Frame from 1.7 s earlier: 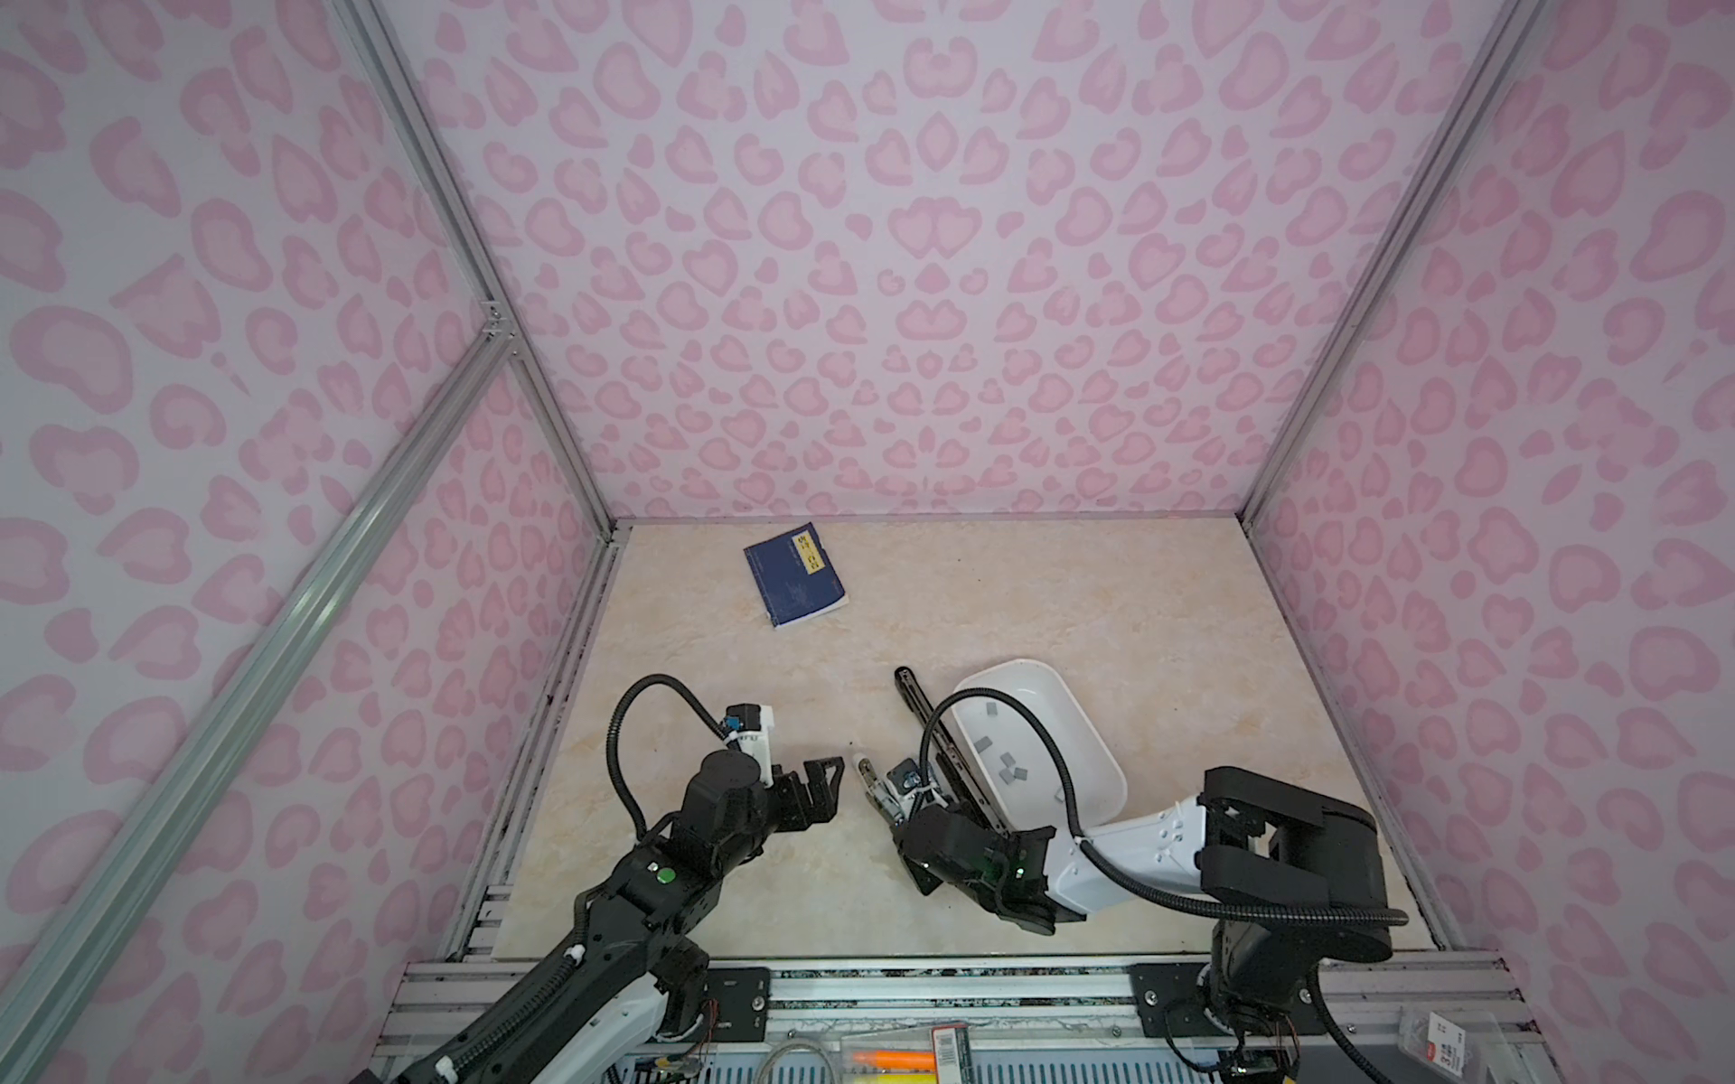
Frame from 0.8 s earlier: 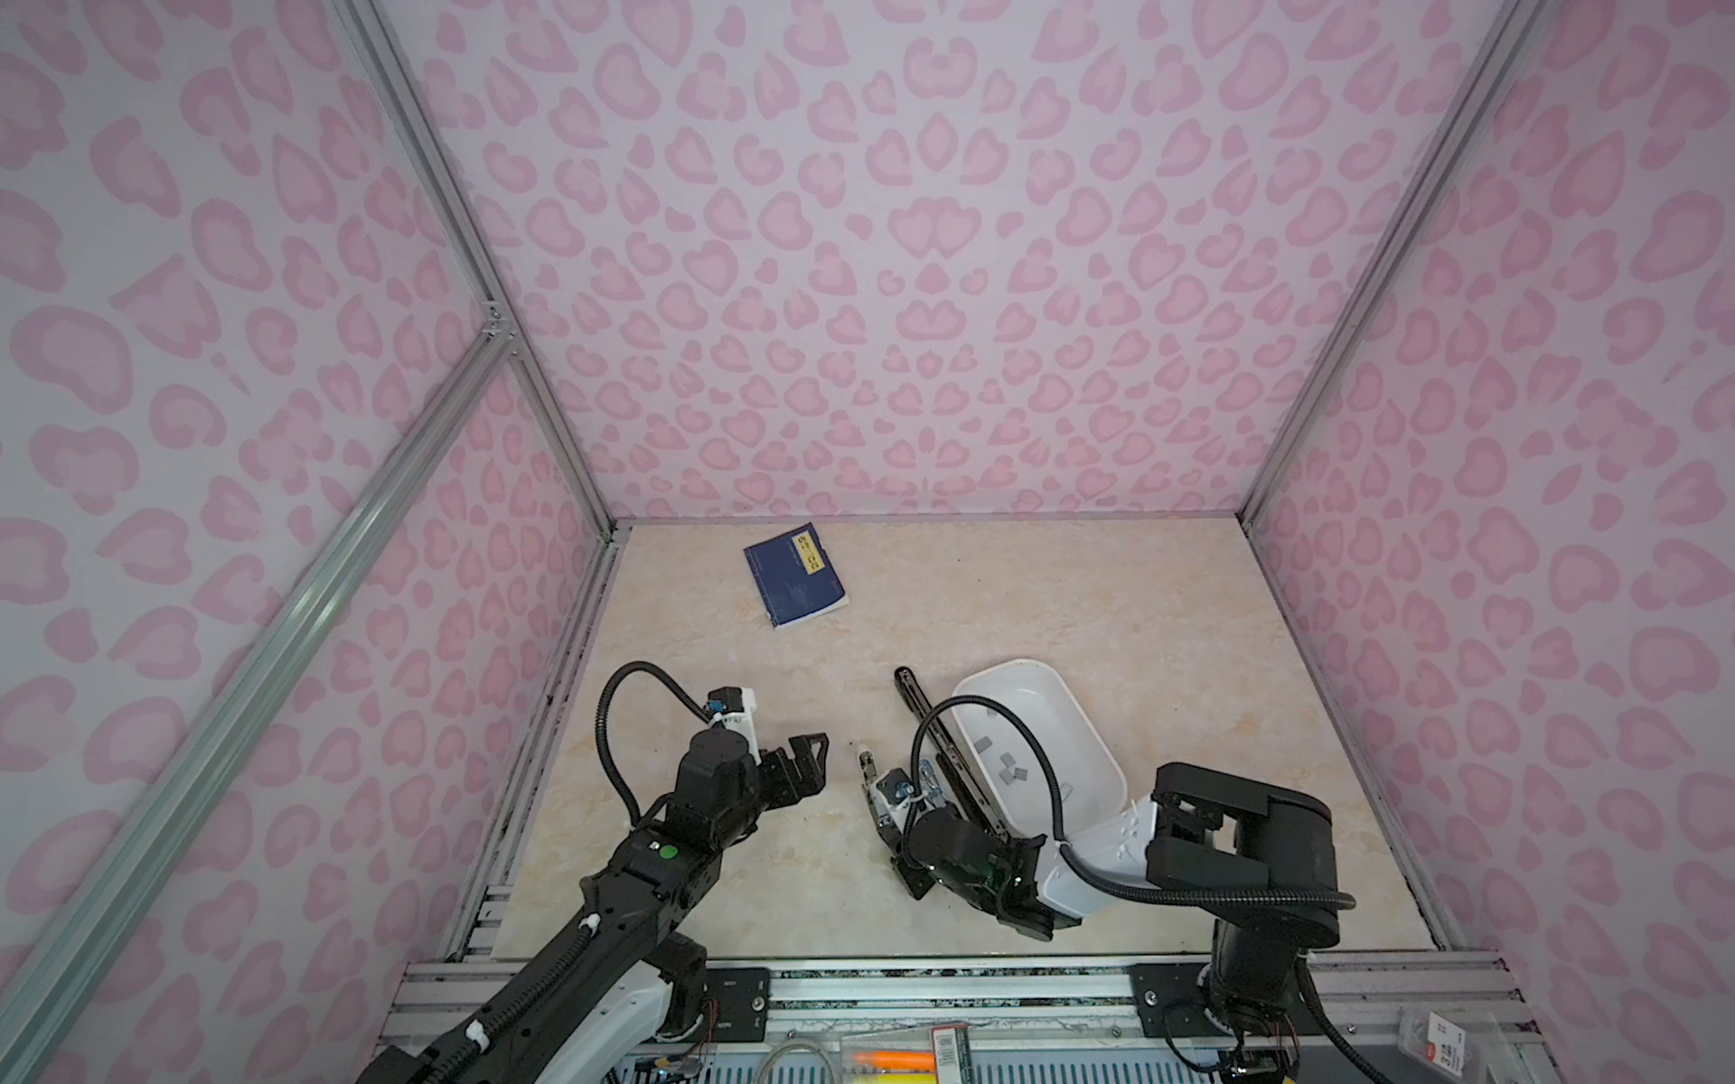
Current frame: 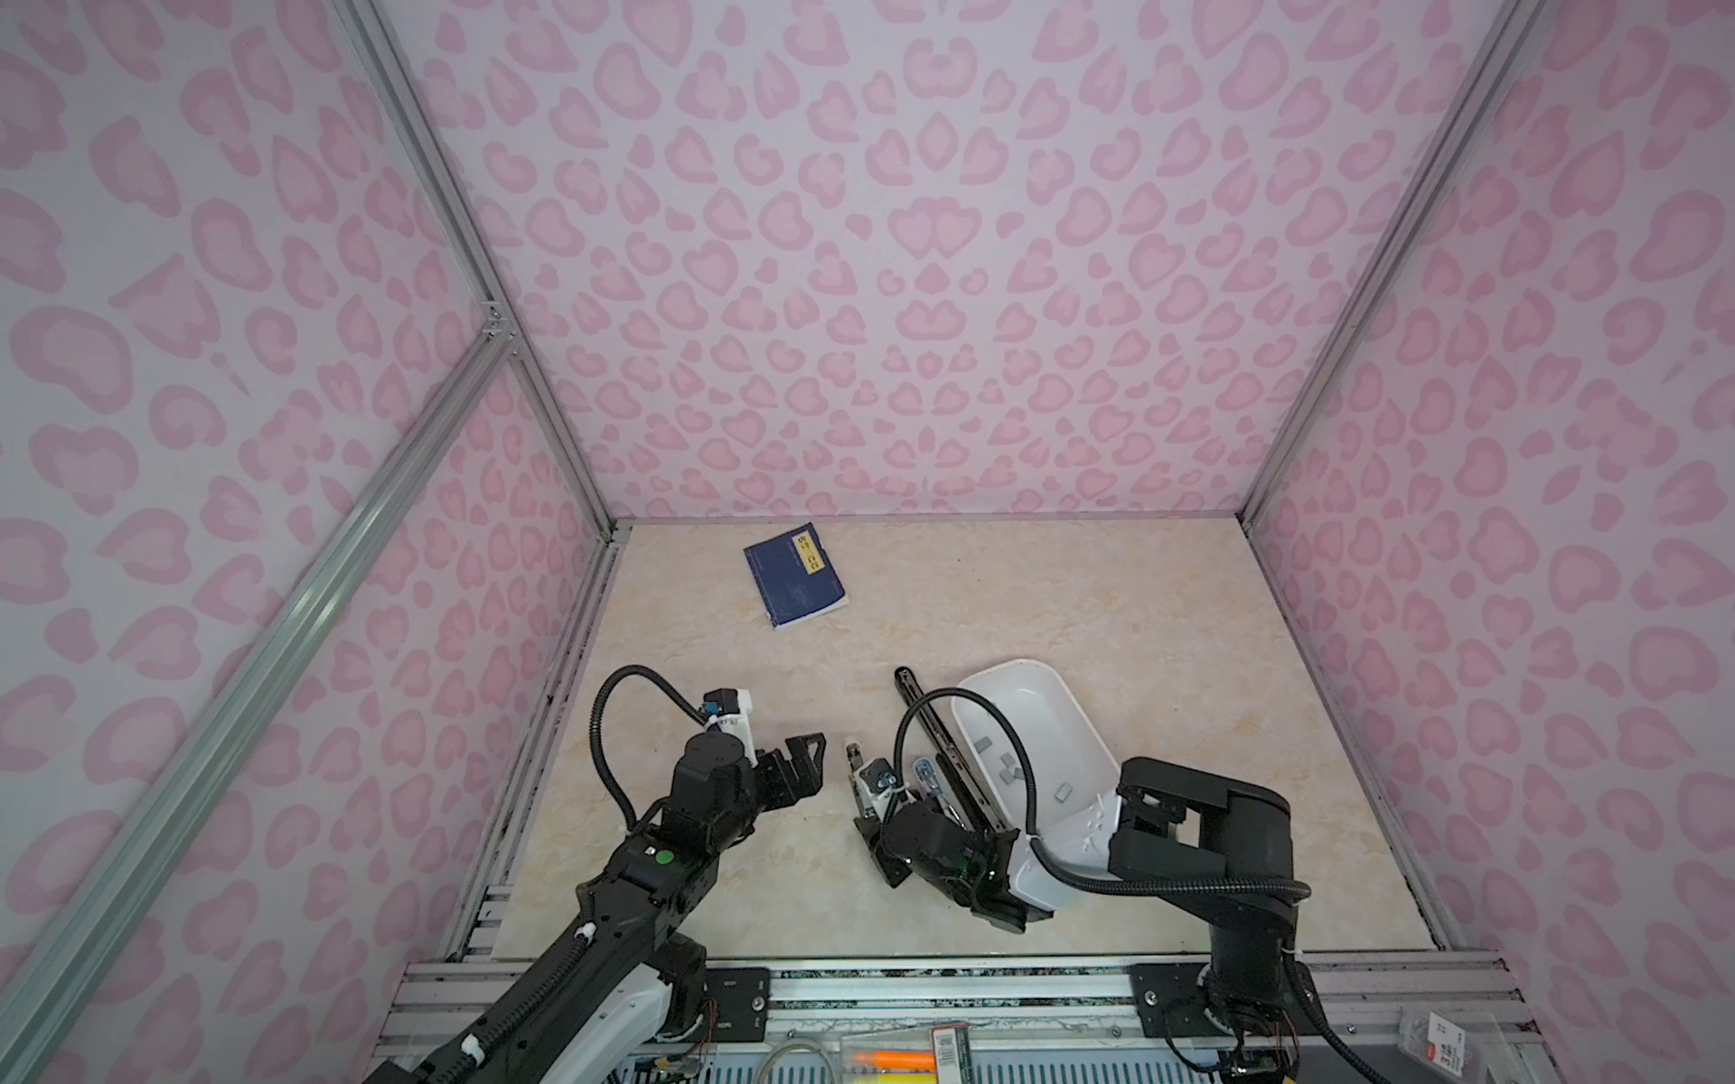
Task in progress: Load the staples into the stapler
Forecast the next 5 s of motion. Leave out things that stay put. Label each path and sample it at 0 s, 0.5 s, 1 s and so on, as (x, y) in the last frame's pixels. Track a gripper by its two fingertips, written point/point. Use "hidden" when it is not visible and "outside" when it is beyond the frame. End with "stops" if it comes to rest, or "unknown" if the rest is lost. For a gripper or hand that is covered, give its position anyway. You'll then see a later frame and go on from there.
robot's left gripper: (766, 753)/(822, 739) (770, 756)/(825, 742) (763, 771)/(819, 749) (771, 770)/(826, 749) (794, 772)/(850, 761) (793, 769)/(849, 761) (789, 768)/(845, 760) (789, 772)/(846, 765) stops

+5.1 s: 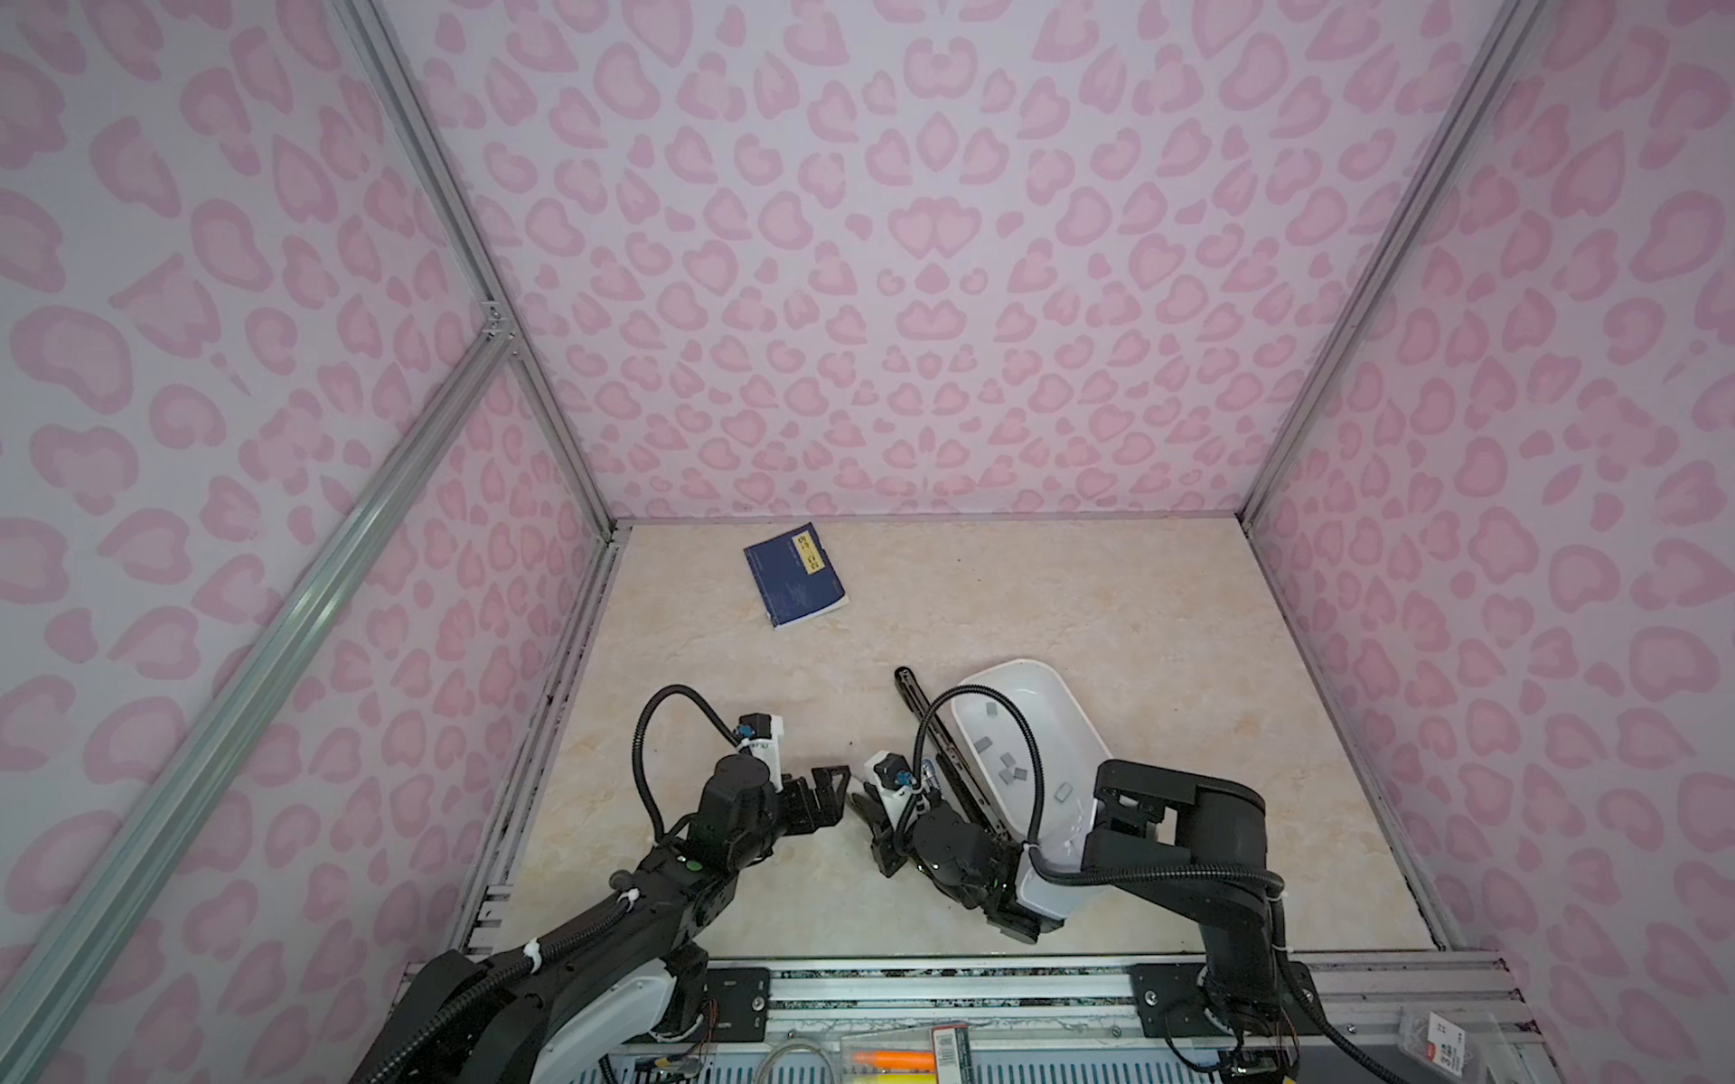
small light blue stapler: (938, 791) (938, 791) (938, 791) hidden (935, 791) (928, 791) (922, 791) (900, 775) stops
robot's left gripper: (793, 779)/(848, 772) (787, 773)/(842, 767) (780, 772)/(835, 766) (794, 758)/(849, 756) (818, 764)/(874, 767) (817, 761)/(873, 764) (818, 754)/(874, 757) (811, 742)/(869, 739) stops
robot's right gripper: (855, 801)/(865, 793) (846, 793)/(860, 782) (848, 795)/(870, 776) (913, 824)/(945, 801) (936, 848)/(967, 828) (932, 836)/(961, 820) (930, 830)/(948, 821) (901, 806)/(916, 798) stops

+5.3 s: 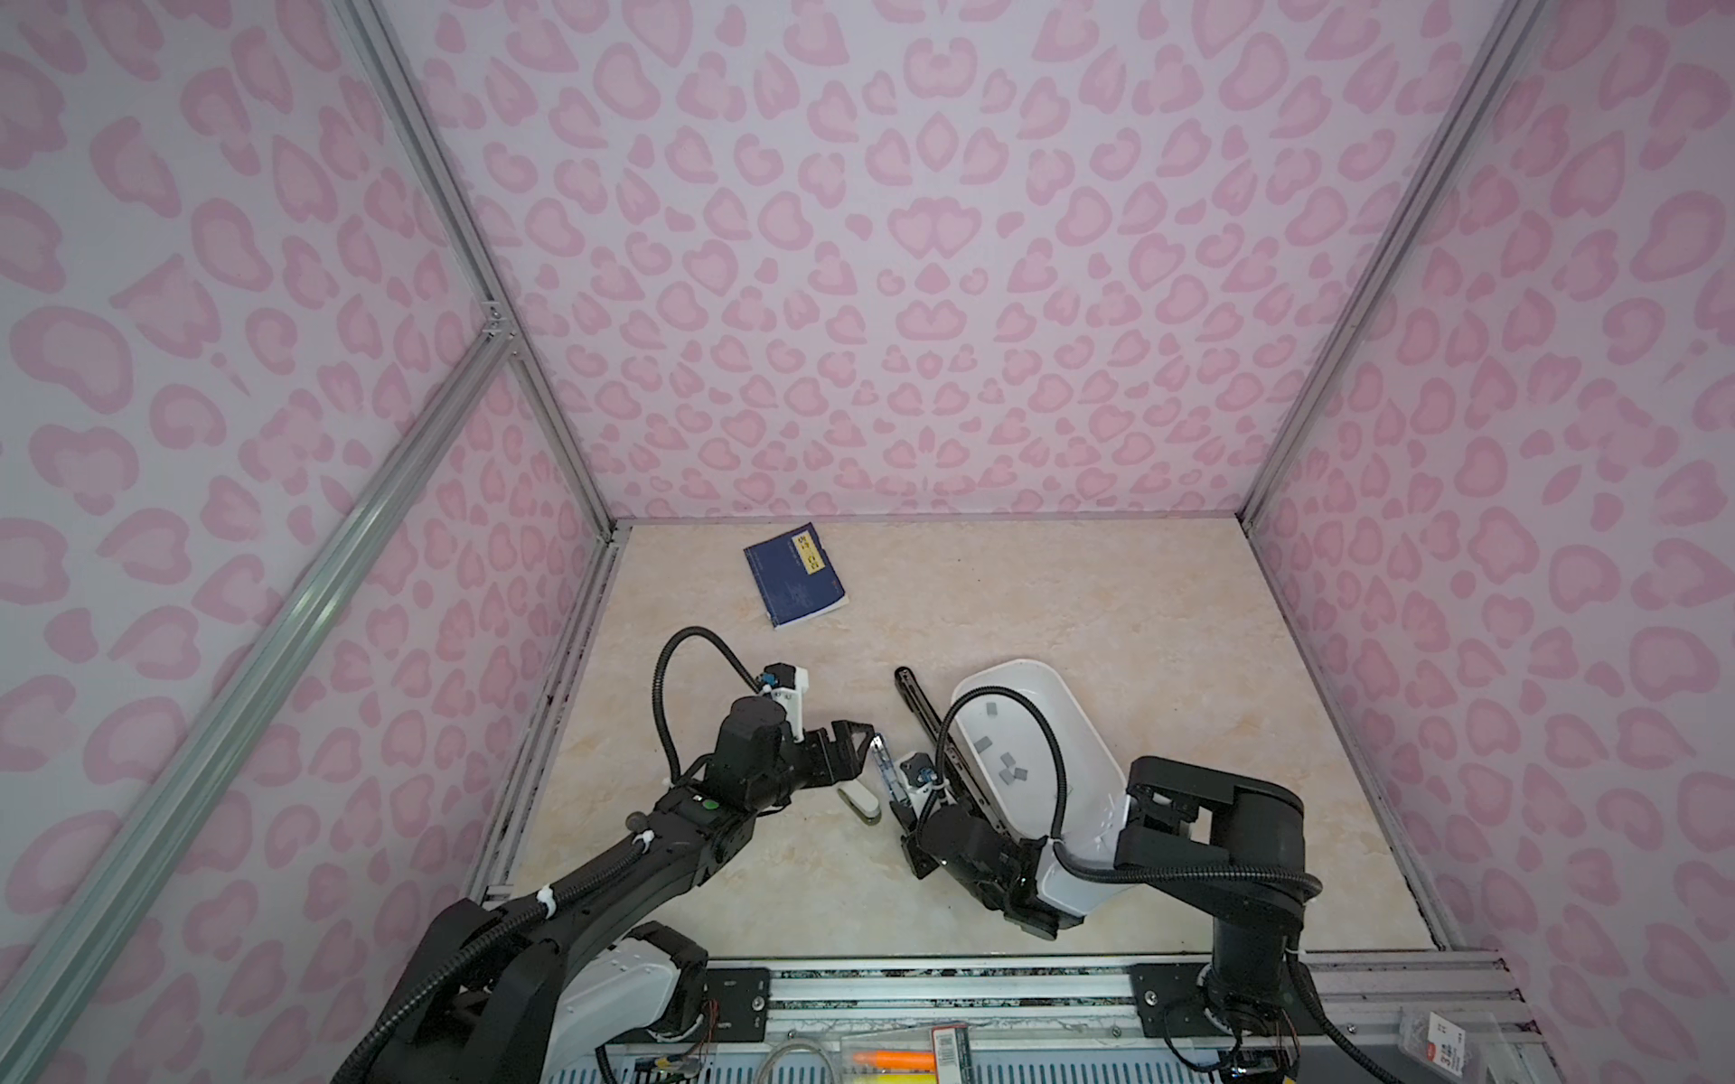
robot's left gripper: (823, 738)/(872, 732) (852, 728)/(885, 722) (877, 728)/(898, 726) (882, 761)/(903, 761) (876, 754)/(898, 754) (854, 741)/(878, 742) (842, 745)/(868, 747) stops
robot's right gripper: (895, 805)/(909, 796) (893, 806)/(906, 796) (893, 803)/(906, 794) (892, 803)/(905, 794) (896, 813)/(922, 794) (894, 792)/(913, 777) (887, 784)/(900, 774) (886, 782)/(898, 774) (881, 776)/(892, 770) stops

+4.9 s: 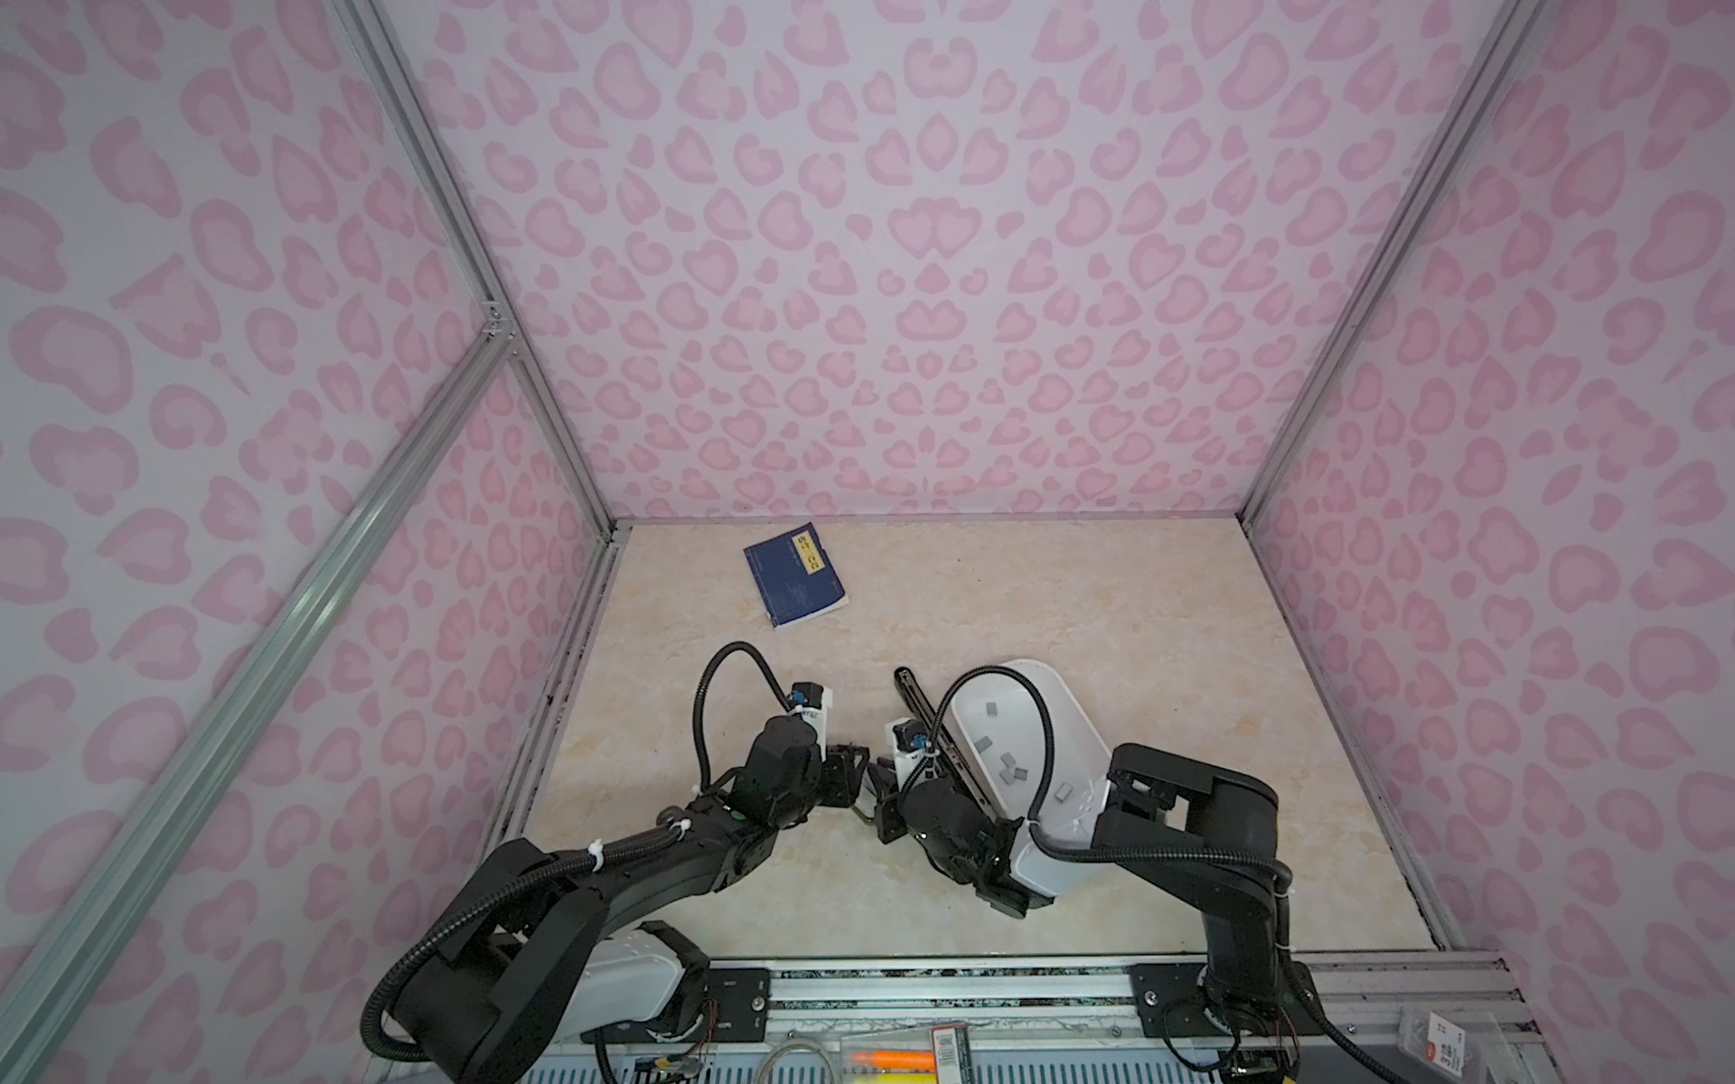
robot's right gripper: (874, 772)/(881, 769) (888, 766)/(895, 764) (888, 764)/(895, 762) (897, 759)/(907, 755) (893, 745)/(908, 739) (873, 770)/(885, 764) (878, 766)/(890, 760) (881, 780)/(894, 773) (882, 783)/(893, 778) (886, 779)/(898, 776) (884, 756)/(911, 748)

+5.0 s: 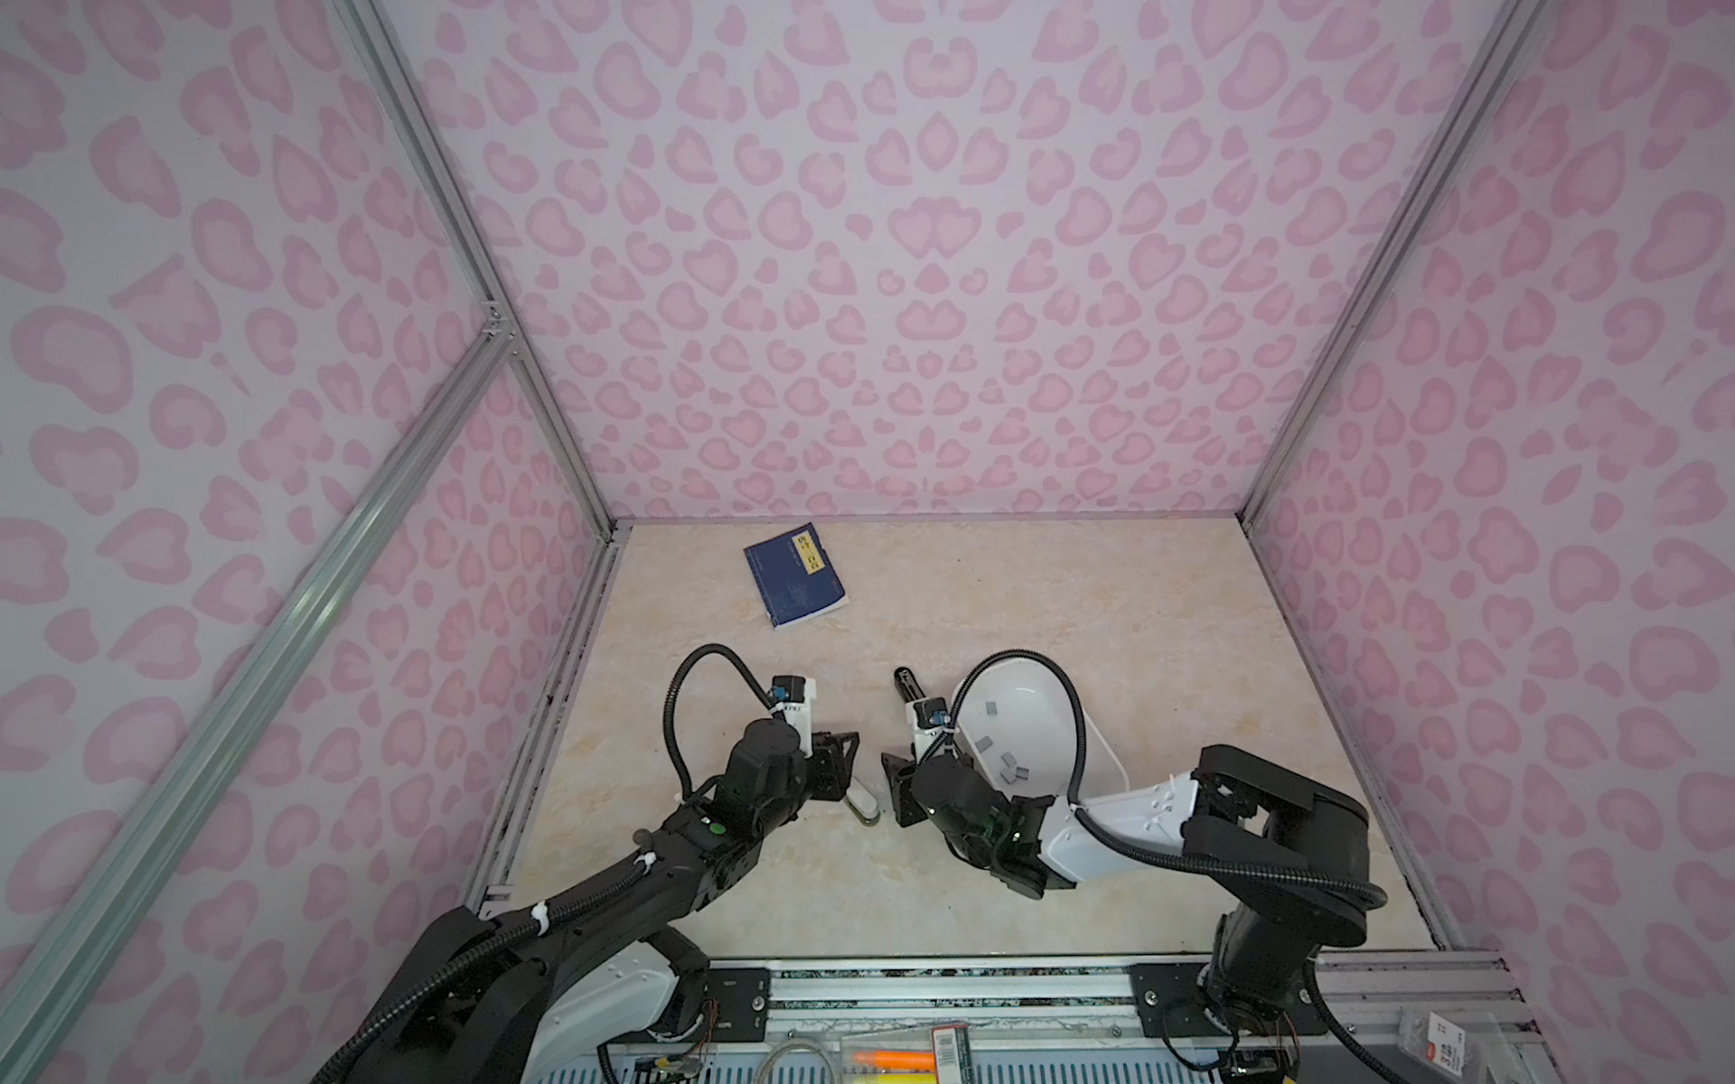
small light blue stapler: (903, 786) (905, 789) (908, 787) (911, 786) (900, 779) (864, 752) (838, 754) (827, 786) (823, 812) stops
robot's left gripper: (832, 737)/(858, 738) (834, 740)/(861, 742) (841, 749)/(874, 753) (829, 730)/(880, 731) (801, 736)/(855, 723) (752, 742)/(807, 718) (707, 757)/(761, 725) (704, 779)/(755, 745) (736, 791)/(788, 764) (756, 799)/(811, 777) (765, 796)/(805, 780)
robot's right gripper: (884, 756)/(911, 748) (898, 782)/(926, 774) (901, 794)/(928, 787) (892, 810)/(928, 789) (900, 796)/(919, 785) (858, 748)/(872, 740) (824, 752)/(839, 743) (811, 823)/(825, 812) (815, 840)/(848, 815) (827, 800)/(845, 788) (811, 804)/(824, 795)

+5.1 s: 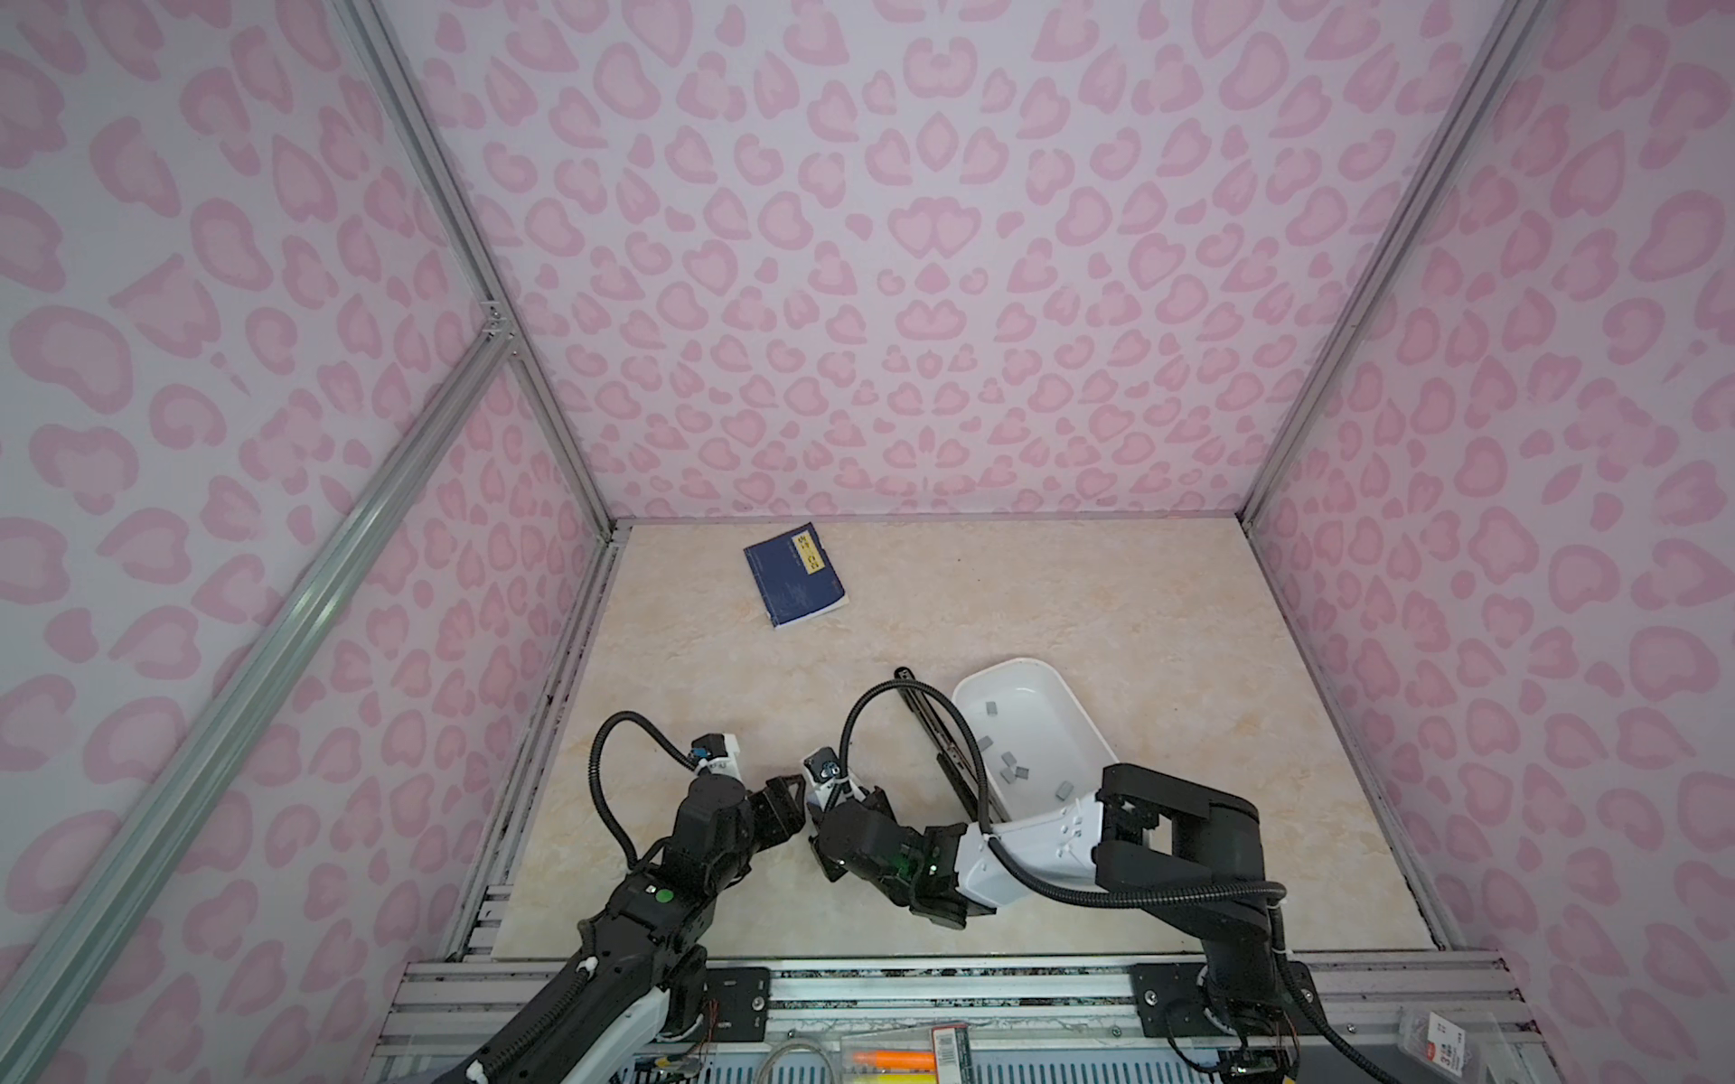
robot's left gripper: (762, 796)/(802, 780) (754, 785)/(794, 766) (753, 785)/(793, 767) (753, 784)/(793, 765) (752, 793)/(792, 772) (747, 784)/(787, 762) (741, 776)/(782, 754) (740, 762)/(782, 740) (783, 732)/(829, 721) (847, 732)/(897, 731) (870, 723)/(921, 722)
robot's right gripper: (809, 807)/(821, 797) (810, 811)/(823, 802) (815, 815)/(826, 808) (807, 811)/(818, 804) (793, 810)/(805, 805) (784, 814)/(797, 809) (794, 801)/(808, 792) (796, 796)/(829, 773) (895, 777)/(932, 755) (968, 800)/(1005, 782) (974, 801)/(1004, 787)

